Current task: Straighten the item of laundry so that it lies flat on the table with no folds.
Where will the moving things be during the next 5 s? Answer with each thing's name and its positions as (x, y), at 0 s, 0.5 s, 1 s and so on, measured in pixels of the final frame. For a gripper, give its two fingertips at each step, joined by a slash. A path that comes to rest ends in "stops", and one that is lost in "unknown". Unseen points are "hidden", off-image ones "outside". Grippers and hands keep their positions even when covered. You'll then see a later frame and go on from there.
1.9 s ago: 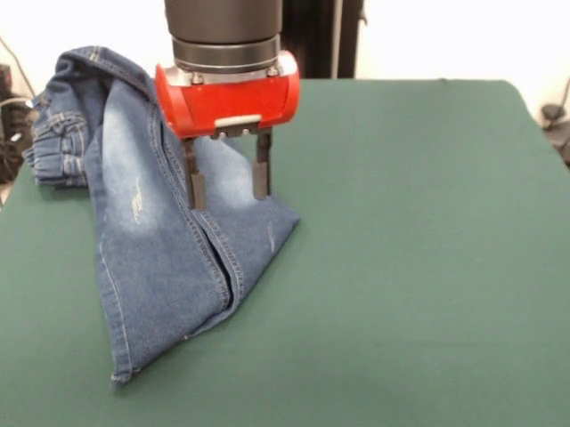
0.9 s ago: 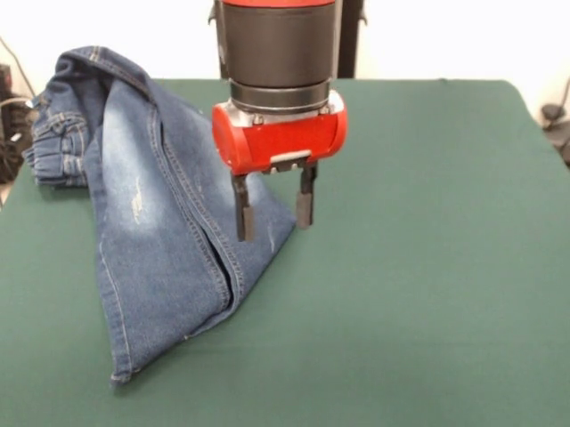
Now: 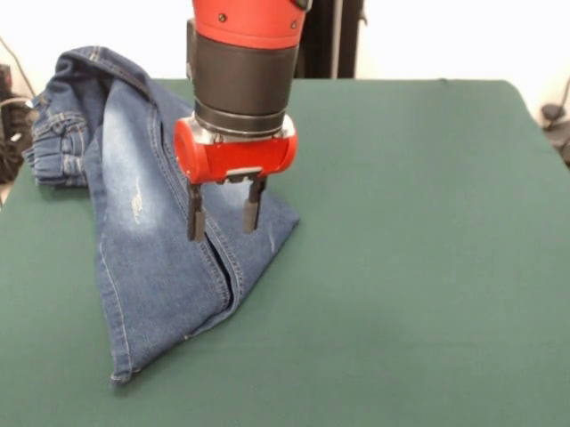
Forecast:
red two-finger robot gripper: (197, 240)/(249, 231) (194, 254)/(244, 244) (211, 257)/(258, 247) (224, 261)/(270, 249) (222, 264)/(267, 254) (223, 276)/(265, 266) (223, 276)/(263, 268) (240, 274)/(253, 270) (240, 275)/(253, 270) (238, 276)/(252, 271) (243, 277)/(257, 273)

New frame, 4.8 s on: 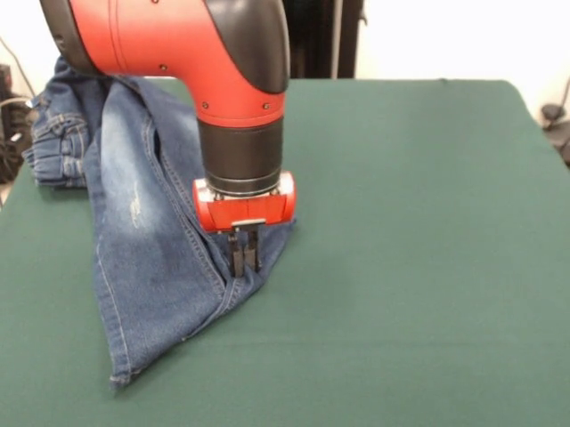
blue denim jeans: (158, 203) (161, 204) (172, 214) (182, 225) (182, 227) (181, 229) (183, 230) (189, 232) (190, 230) (189, 229) (197, 234)
red two-finger robot gripper: (238, 277)/(252, 271) (250, 278)/(264, 274) (277, 286)/(291, 281) (297, 294)/(312, 290) (292, 280)/(308, 277) (274, 233)/(291, 229) (286, 227)/(304, 222) (330, 245)/(347, 240) (319, 231)/(337, 225) (308, 216)/(326, 210) (329, 223)/(369, 210)

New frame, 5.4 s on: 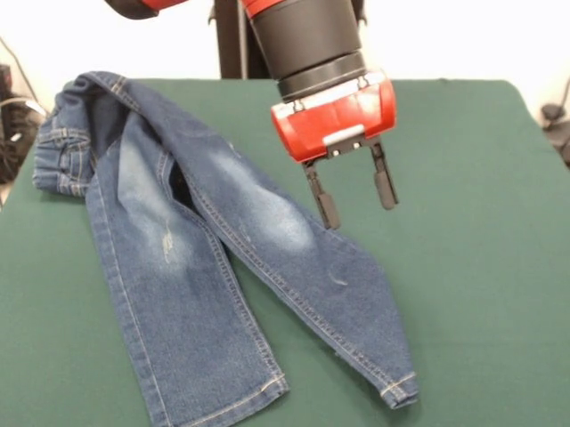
red two-finger robot gripper: (332, 228)/(390, 208) (343, 226)/(400, 208) (315, 218)/(372, 206) (224, 211)/(283, 203) (162, 206)/(220, 199) (188, 205)/(245, 197) (164, 183)/(220, 177) (159, 172)/(215, 164) (173, 154)/(229, 143) (177, 134)/(235, 127) (187, 123)/(245, 124)

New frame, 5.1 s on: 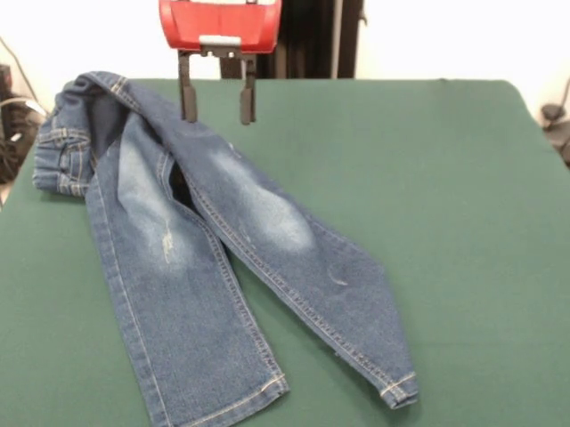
red two-finger robot gripper: (190, 122)/(248, 124) (174, 111)/(225, 121) (148, 111)/(189, 126) (106, 117)/(137, 138) (67, 109)/(95, 135) (36, 92)/(66, 120) (27, 79)/(54, 107) (28, 89)/(53, 115) (50, 111)/(76, 134) (77, 108)/(107, 131) (108, 96)/(142, 119)

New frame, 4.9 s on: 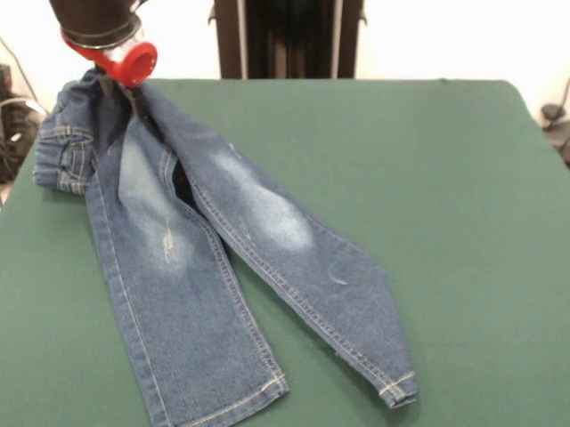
red two-finger robot gripper: (109, 97)/(142, 120) (101, 84)/(136, 107) (74, 65)/(112, 92) (52, 67)/(90, 95) (41, 84)/(78, 111) (56, 102)/(88, 126) (77, 117)/(104, 137) (92, 126)/(115, 143) (112, 136)/(124, 145) (104, 108)/(116, 117) (98, 72)/(110, 81)

